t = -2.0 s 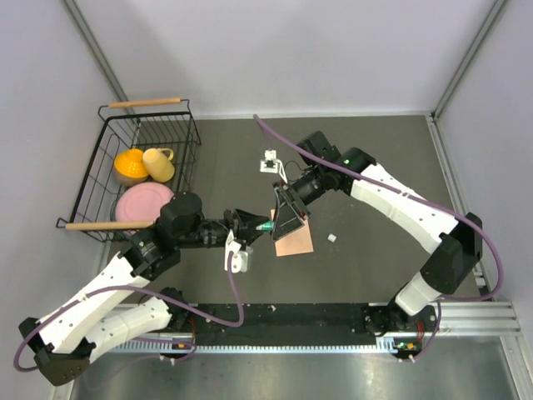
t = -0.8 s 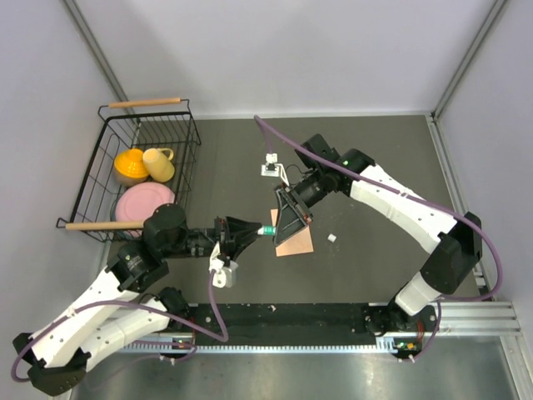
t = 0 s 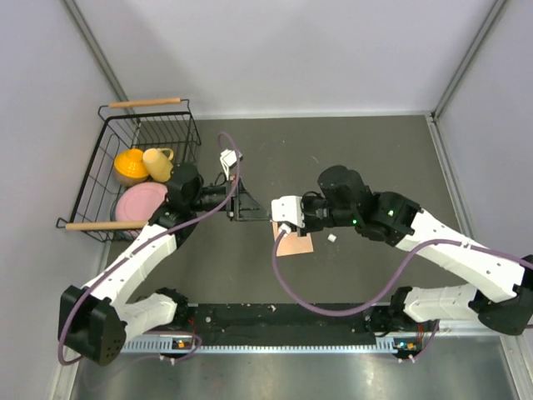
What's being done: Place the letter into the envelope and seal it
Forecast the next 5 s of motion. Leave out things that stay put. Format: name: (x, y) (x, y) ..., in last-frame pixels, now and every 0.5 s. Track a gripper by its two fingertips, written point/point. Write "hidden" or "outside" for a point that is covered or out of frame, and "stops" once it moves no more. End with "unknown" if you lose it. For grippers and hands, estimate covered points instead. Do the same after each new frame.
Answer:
green and white glue stick: hidden (272, 209) (270, 216) (269, 220) (272, 216) (281, 207) (280, 210) (274, 219) (272, 217) (271, 216) (280, 215)
robot's left gripper: (272, 215)/(272, 214) (245, 192)/(248, 218) (259, 207)/(258, 222) (264, 212)/(263, 223) (266, 210)/(266, 217) (281, 217)/(281, 217) (246, 175)/(251, 190) (256, 203)/(256, 229) (267, 211)/(265, 227) (267, 214)/(267, 222) (279, 217)/(279, 221)
robot's right gripper: (285, 218)/(285, 213) (273, 219)/(274, 217) (271, 231)/(270, 231) (270, 232)/(270, 232) (270, 225)/(270, 224) (286, 211)/(285, 206) (285, 198)/(286, 193) (273, 230)/(273, 230) (274, 231)/(273, 231) (272, 228)/(272, 228) (282, 213)/(282, 207)

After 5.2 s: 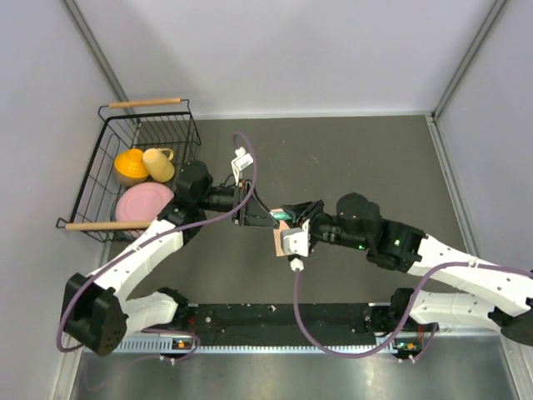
green and white glue stick: (284, 216) (283, 192) (274, 211) (271, 218) (276, 203) (282, 191) (284, 188) (284, 185) (286, 186) (289, 188) (290, 188)
robot's left gripper: (279, 222)/(278, 223) (248, 199)/(251, 230) (267, 205)/(265, 225) (269, 213)/(268, 217) (259, 208)/(261, 215) (272, 193)/(276, 198) (274, 194)/(277, 199) (276, 190)/(279, 195) (278, 192)/(282, 197) (281, 194)/(285, 199) (282, 196)/(286, 200)
robot's right gripper: (282, 212)/(282, 207) (284, 197)/(285, 192) (276, 229)/(276, 226) (271, 235)/(270, 221) (294, 176)/(315, 170) (294, 179)/(311, 171) (295, 178)/(310, 170) (291, 183)/(305, 175) (293, 184)/(301, 179) (295, 187)/(301, 183) (296, 188)/(299, 186)

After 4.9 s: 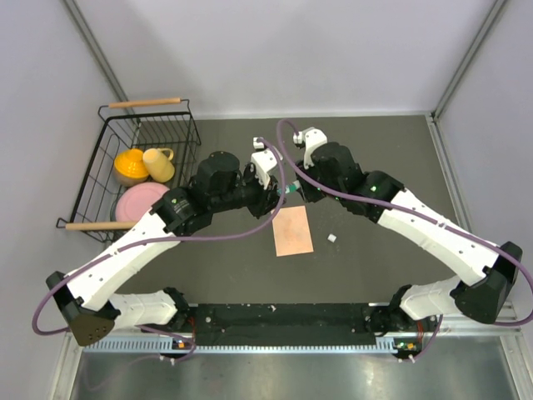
green and white glue stick: (290, 188) (290, 189) (284, 192) (267, 190) (248, 189) (240, 191) (240, 192) (244, 197) (265, 181) (278, 168) (269, 164)
small white cap: (331, 238) (331, 238) (331, 238) (331, 238) hidden hidden (330, 236) (317, 206) (304, 157) (301, 146) (303, 162)
robot's left gripper: (282, 195)/(286, 200) (283, 196)/(286, 200) (280, 196)/(283, 201) (265, 197)/(268, 202) (239, 196)/(243, 199) (237, 201)/(240, 203) (237, 200)/(240, 202) (241, 207)/(244, 209) (263, 191)/(266, 194) (277, 172)/(281, 175) (282, 172)/(287, 176)
robot's right gripper: (296, 187)/(301, 185) (295, 189)/(298, 188) (295, 185)/(300, 183) (303, 188)/(318, 182) (323, 236)/(337, 220) (327, 247)/(337, 233) (328, 236)/(331, 233) (311, 208)/(313, 207) (300, 138)/(301, 139) (300, 143)/(301, 146) (301, 147)/(302, 150)

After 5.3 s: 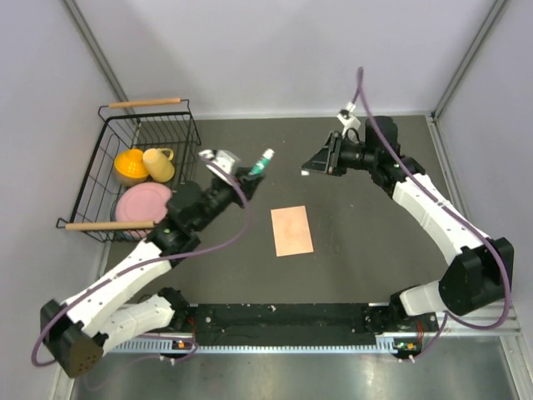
green and white glue stick: (261, 163) (247, 181) (240, 177) (241, 174) (241, 176) (237, 193) (261, 236) (271, 244) stops
small white cap: (305, 173) hidden hidden hidden hidden (316, 230) (295, 246) (292, 251) stops
robot's left gripper: (259, 170)/(263, 173) (243, 189)/(247, 192) (237, 185)/(241, 188) (236, 183)/(240, 186) (238, 183)/(241, 186) (228, 201)/(230, 206) (259, 235)/(258, 241) (266, 238)/(265, 245) (268, 239)/(267, 245) stops
robot's right gripper: (302, 167)/(304, 168) (330, 223)/(332, 221) (326, 231)/(332, 218) (328, 233)/(333, 218) (330, 230)/(332, 227) (312, 217)/(313, 214) (295, 249)/(295, 247) (292, 255)/(292, 252) stops

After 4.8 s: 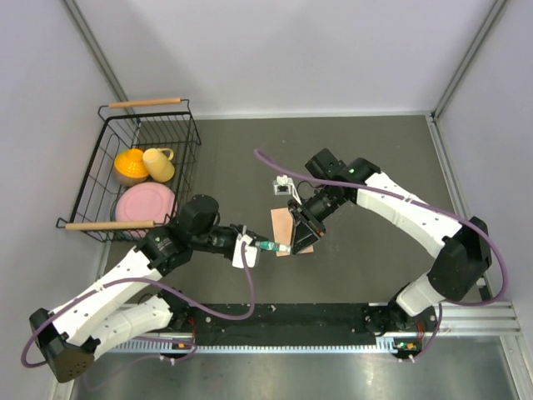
green and white glue stick: (272, 247) (272, 248) (274, 252) (278, 247) (272, 230) (279, 192) (281, 187) (281, 188) (285, 185) (277, 190) (265, 218)
small white cap: (290, 249) (286, 251) (286, 255) (290, 249) (283, 228) (288, 186) (290, 182) (289, 182) (292, 180) (285, 184) (276, 216)
robot's left gripper: (267, 242)/(266, 248) (269, 244)/(268, 251) (273, 248)/(271, 254) (271, 244)/(270, 250) (264, 233)/(264, 239) (275, 201)/(277, 203) (277, 198)/(280, 199) (280, 199)/(282, 200) (284, 197)/(286, 197) (273, 200)/(275, 203) (259, 218)/(259, 225)
robot's right gripper: (291, 252)/(291, 250) (289, 255)/(289, 253) (288, 258)/(288, 256) (285, 249)/(286, 246) (294, 197)/(303, 188) (292, 184)/(304, 172) (287, 183)/(299, 173) (288, 181)/(297, 173) (292, 177)/(298, 172) (291, 175)/(308, 161) (298, 182)/(310, 168)

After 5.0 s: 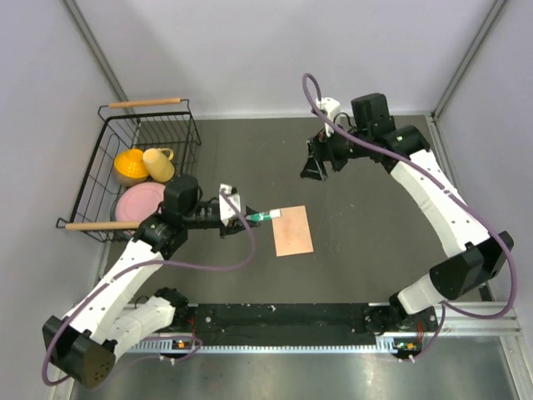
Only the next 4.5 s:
green and white glue stick: (264, 216) (271, 237) (272, 237) (273, 235) (298, 203) (325, 196) (332, 196) stops
small white cap: (276, 213) (281, 241) (283, 241) (284, 238) (307, 209) (330, 203) (336, 203) stops
robot's left gripper: (260, 217)/(261, 223) (266, 229)/(264, 234) (268, 228)/(266, 234) (269, 227)/(267, 233) (256, 203)/(254, 229) (239, 180)/(250, 203) (239, 180)/(251, 200) (238, 175)/(253, 194) (209, 133)/(230, 137) (218, 176)/(244, 182)
robot's right gripper: (300, 175)/(314, 161) (274, 220)/(279, 210) (267, 237)/(271, 230) (269, 236)/(270, 234) (285, 212)/(285, 211) (329, 193)/(330, 192) (329, 196)/(334, 195) (320, 199)/(338, 194) (334, 156)/(359, 153) (354, 183)/(380, 181)

